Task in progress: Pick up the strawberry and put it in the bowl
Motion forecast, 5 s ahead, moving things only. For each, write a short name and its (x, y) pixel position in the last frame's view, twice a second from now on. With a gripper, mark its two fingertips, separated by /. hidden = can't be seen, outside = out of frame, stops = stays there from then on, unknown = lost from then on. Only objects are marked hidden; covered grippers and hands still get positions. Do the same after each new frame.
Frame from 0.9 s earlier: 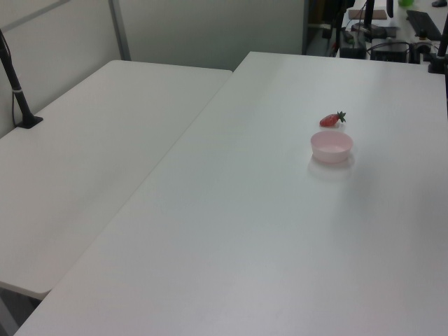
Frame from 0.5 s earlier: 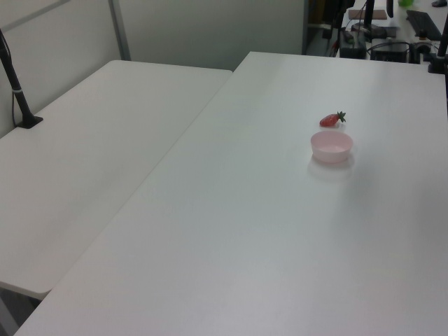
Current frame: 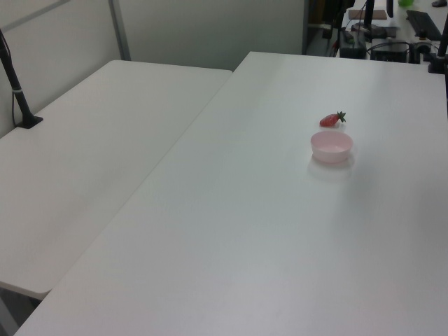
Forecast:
red strawberry: (332, 120) (332, 120) (332, 120) (332, 120) (332, 120) (332, 120) (330, 121) (328, 117) (336, 111) (337, 133) (330, 145)
gripper: (336, 29)/(326, 39) (335, 29)/(327, 39) (335, 31)/(336, 42) (332, 65)/(338, 79) (340, 86)/(342, 99) (336, 111)/(332, 125) (333, 119)/(329, 129) (329, 120)/(327, 125) (336, 114)/(336, 120) (338, 135)/(337, 141) (335, 127)/(333, 138)

